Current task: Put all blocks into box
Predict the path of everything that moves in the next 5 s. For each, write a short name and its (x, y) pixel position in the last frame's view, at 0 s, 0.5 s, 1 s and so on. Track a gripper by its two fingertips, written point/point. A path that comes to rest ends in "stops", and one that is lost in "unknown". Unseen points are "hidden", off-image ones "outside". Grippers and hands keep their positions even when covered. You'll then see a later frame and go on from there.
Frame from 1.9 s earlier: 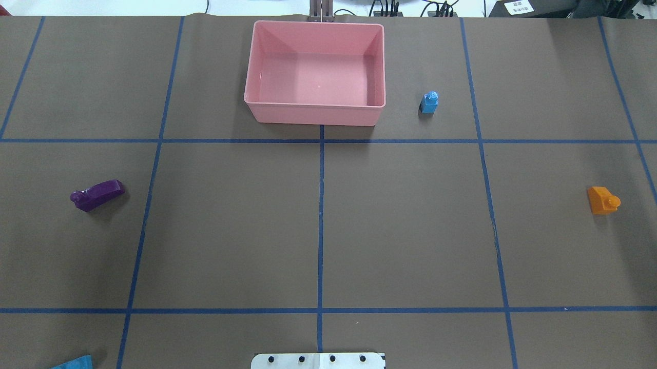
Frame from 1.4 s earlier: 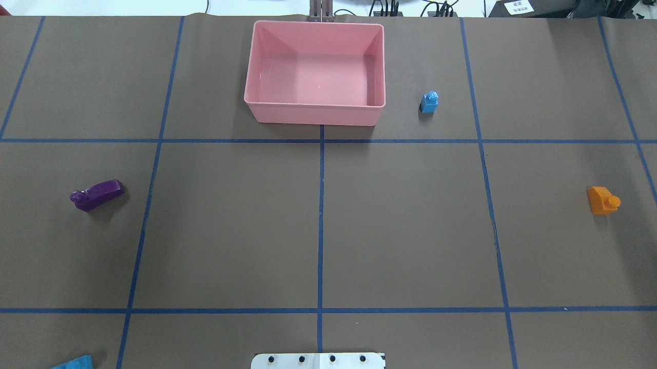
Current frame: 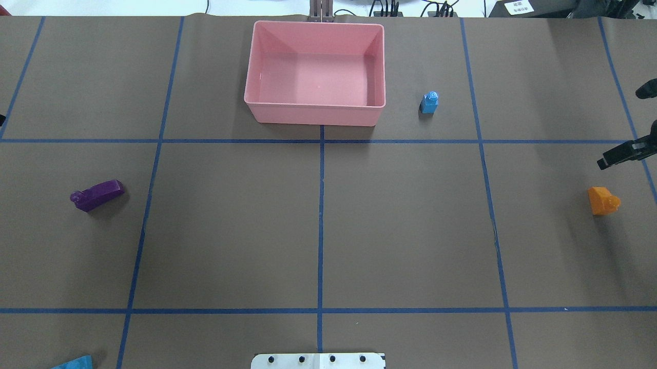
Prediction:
orange block: (604, 201) (604, 201) (604, 201) (608, 200) (614, 192) (618, 162) (577, 125) (527, 86) (458, 57) (398, 37) (384, 26)
robot's left gripper: outside/(1, 122) outside/(2, 121) outside/(2, 121) outside/(3, 120) outside/(4, 119) (3, 122)/(36, 134) (46, 144)/(74, 166) (73, 170)/(97, 194) (80, 183)/(103, 207) (81, 190)/(103, 212) (87, 199)/(96, 207)
robot's right gripper: (601, 165)/(634, 156) (587, 186)/(620, 178) (582, 198)/(614, 191) (591, 209)/(611, 204) (600, 202)/(613, 200) (604, 165)/(617, 163) (566, 117)/(579, 119) (496, 76)/(510, 84) (433, 63)/(448, 73) (381, 40)/(395, 50) (371, 31)/(386, 41)

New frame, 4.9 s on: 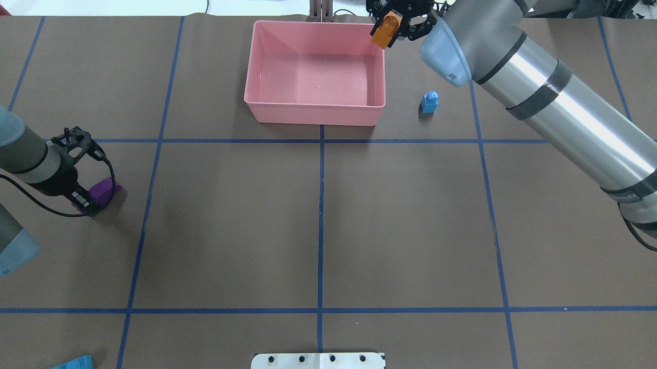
orange block: (387, 30) (368, 15) (341, 29) (323, 57) (315, 72) (310, 82) (310, 82) (310, 82) (310, 82) (310, 82) (319, 84)
purple block: (97, 196) (97, 187) (90, 169) (106, 139) (167, 81) (228, 41) (280, 37) (304, 39) (306, 40) (303, 44) (297, 61)
small blue block: (429, 101) (429, 101) (429, 101) hidden hidden (429, 101) (429, 101) (429, 102) (431, 101) (434, 86) (425, 40)
robot's left gripper: (87, 199)/(97, 208) (87, 190)/(96, 199) (78, 177)/(87, 185) (93, 153)/(103, 158) (165, 94)/(178, 93) (229, 44)/(244, 41) (293, 37)/(307, 33) (300, 42)/(314, 38) (303, 42)/(316, 37) (298, 48)/(312, 44) (290, 50)/(319, 42)
robot's right gripper: (374, 34)/(388, 44) (358, 14)/(372, 23) (329, 30)/(342, 37) (317, 34)/(342, 45) (362, 37)/(403, 39) (427, 62)/(463, 59) (420, 81)/(454, 76) (411, 102)/(443, 97) (422, 105)/(439, 103) (425, 86)/(438, 85) (420, 39)/(434, 39)

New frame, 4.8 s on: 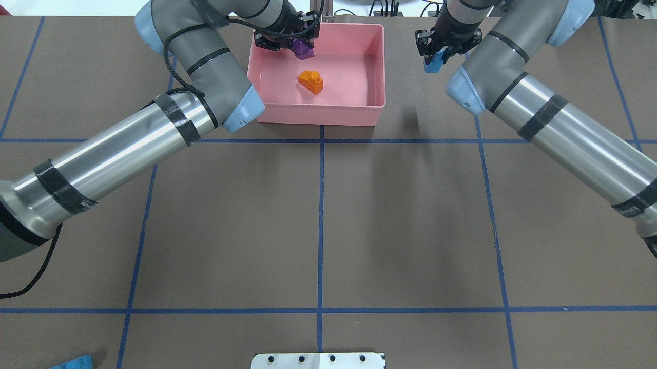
orange block: (310, 82) (325, 86) (325, 86) (325, 86) (330, 88) stops
purple block: (300, 46) (295, 72) stops
small blue block: (434, 62) (413, 23) (377, 11) (331, 40) (304, 69) (283, 99) (279, 104) stops
robot's left gripper: (296, 49)/(310, 45) (281, 46)/(317, 36) (190, 23)/(225, 10) (109, 44)/(142, 33) (73, 65)/(109, 60) (17, 108)/(65, 120) (38, 193)/(76, 216) (48, 255)/(75, 288) (47, 296)/(68, 332) (43, 323)/(63, 360) (43, 345)/outside
robot's right gripper: (425, 62)/(439, 62) (406, 18)/(421, 19) (356, 9)/(372, 13) (317, 37)/(332, 39) (305, 44)/(325, 47) (294, 34)/(333, 40) (326, 19)/(367, 27) (393, 28)/(437, 30) (439, 45)/(482, 46) (442, 49)/(485, 50) (442, 51)/(485, 52)

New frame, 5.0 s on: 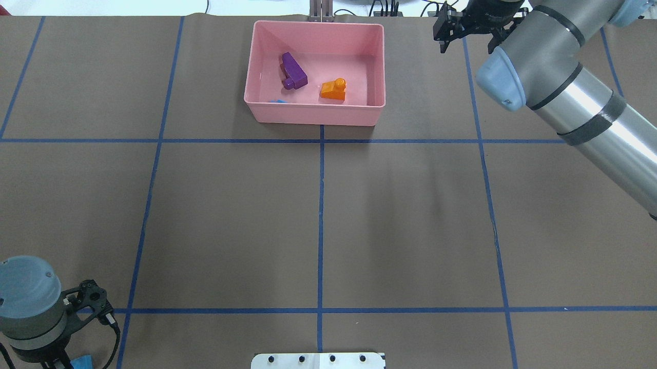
long blue block: (70, 366) (70, 366) (70, 366) (70, 366) (70, 366) (70, 363) (54, 339) (26, 289) (43, 202) (103, 108) (176, 64)
robot's left gripper: (44, 346)/outside (43, 352)/outside (45, 355)/outside (46, 357)/outside (54, 366)/outside outside (48, 340)/(58, 351) (14, 269)/(27, 278) (33, 154)/(48, 161) (94, 88)/(110, 91) (177, 34)/(192, 33)
robot's right gripper: (442, 51)/(485, 52) (443, 51)/(486, 52) (456, 62)/(498, 64) (486, 78)/(530, 79) (499, 80)/(545, 79) (510, 75)/(557, 73) (538, 75)/(586, 70) (580, 116)/(628, 107) (642, 186)/outside outside outside

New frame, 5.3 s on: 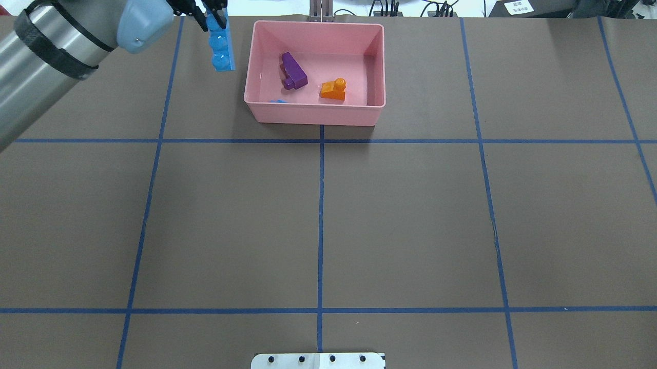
long blue block: (220, 38) (230, 38) (240, 38) (247, 38) (247, 38) (247, 39) (251, 38) (279, 36) (309, 49) (313, 74) (317, 80)
robot's left gripper: (209, 29)/(224, 27) (234, 30)/(249, 28) (236, 29)/(251, 27) (236, 29)/(251, 26) (235, 28)/(250, 26) (235, 28)/(250, 26) (238, 31)/(252, 29) (274, 28)/(287, 26) (298, 31)/(317, 29) (270, 38)/(310, 31) (181, 59)/(223, 60)
robot's right gripper: outside outside outside outside outside outside outside outside outside outside (570, 22)/(584, 31)

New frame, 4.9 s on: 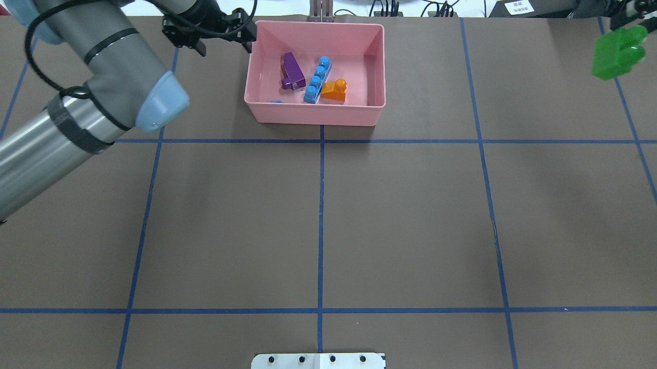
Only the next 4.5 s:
orange block: (333, 90) (333, 90) (333, 90) (335, 91) (344, 94) (352, 97) stops
green block: (618, 52) (425, 19) (339, 19) (326, 47) (328, 67) (331, 85) stops
robot's left gripper: (205, 52)/(246, 50) (100, 78)/(144, 86) (71, 90)/(116, 100) (68, 92)/(112, 103) (65, 95)/(110, 105) (57, 89)/(103, 100) (41, 93)/(89, 103) (1, 108)/(51, 117) outside outside
robot's right gripper: (610, 31)/(623, 41) outside outside (320, 28)/(334, 33) (307, 28)/(332, 35) outside (447, 19)/(491, 3) (574, 66)/(615, 55) (637, 115)/outside outside

